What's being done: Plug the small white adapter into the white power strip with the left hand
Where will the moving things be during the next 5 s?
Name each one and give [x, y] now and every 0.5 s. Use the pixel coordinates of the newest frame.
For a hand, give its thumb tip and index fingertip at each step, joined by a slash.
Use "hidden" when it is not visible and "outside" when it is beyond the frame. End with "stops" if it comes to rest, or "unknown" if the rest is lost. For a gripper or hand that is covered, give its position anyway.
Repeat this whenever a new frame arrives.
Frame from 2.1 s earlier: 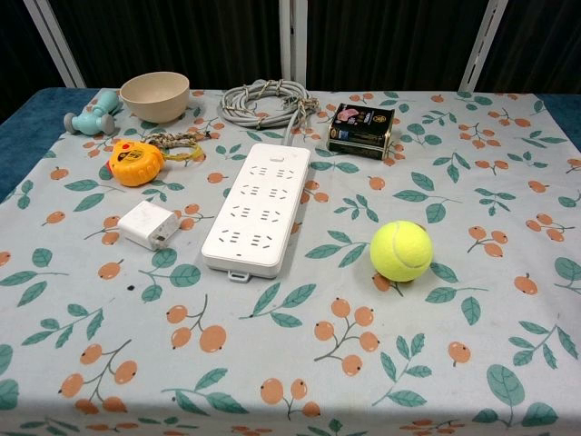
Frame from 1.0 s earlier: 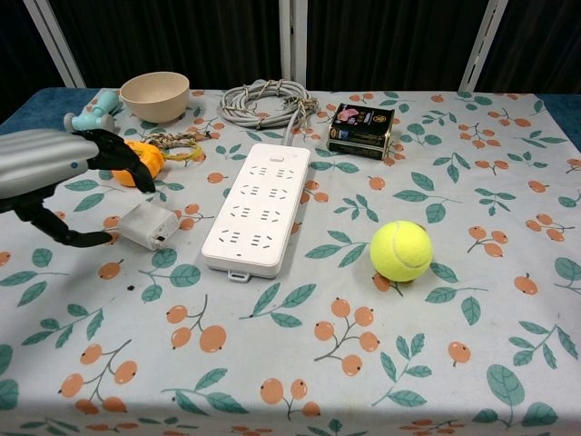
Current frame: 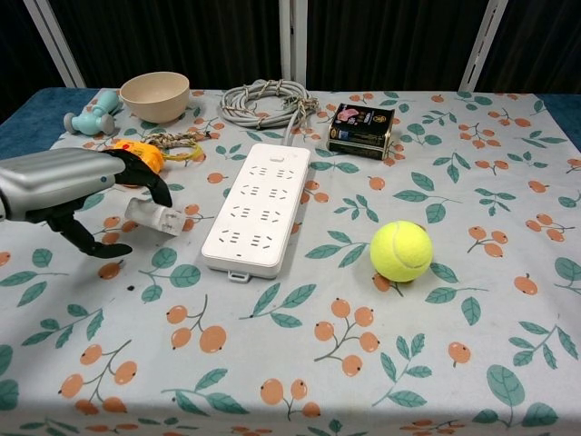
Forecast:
small white adapter: [155, 216] [154, 218] [157, 217] [148, 214] [89, 216] [78, 234] [84, 237] [84, 237] [84, 237] [92, 223] [143, 173]
five-fingered robot hand: [130, 249]/[168, 204] [142, 237]/[172, 200] [143, 224]/[160, 200] [138, 223]/[150, 197] [74, 226]/[94, 201] [61, 245]/[88, 219] [68, 244]/[102, 208] [73, 243]/[104, 198] [80, 255]/[103, 219] [91, 240]/[109, 210] [145, 190]/[160, 159]

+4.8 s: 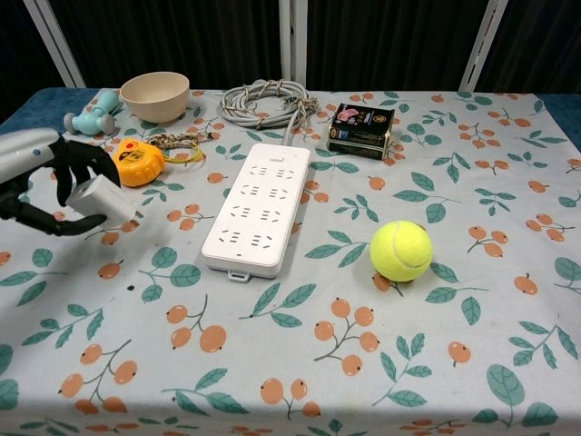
small white adapter: [103, 202] [191, 150] [220, 172] [225, 180] [225, 185] [224, 185] [220, 187] [221, 189] [224, 191] [227, 193] [229, 195]
five-fingered robot hand: [105, 217]/[117, 187] [191, 167]/[209, 137] [218, 186]/[238, 159] [225, 193]/[243, 165] [226, 198]/[243, 169] [225, 199]/[242, 170] [221, 202]/[237, 173] [221, 203]/[240, 175] [223, 206]/[244, 178] [227, 209]/[249, 180] [228, 213]/[251, 183]

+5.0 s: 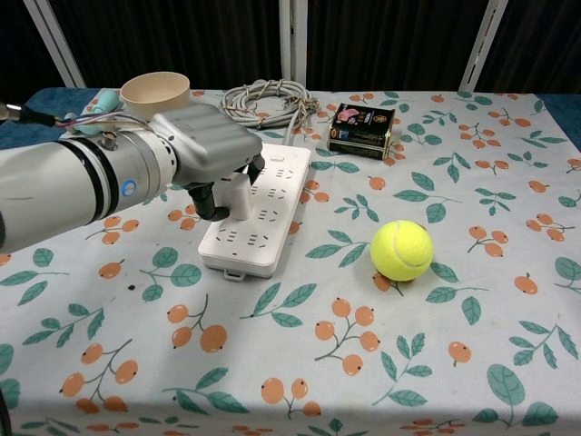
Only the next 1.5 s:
five-fingered robot hand: [228, 213]/[251, 183] [216, 218]/[265, 158] outside outside

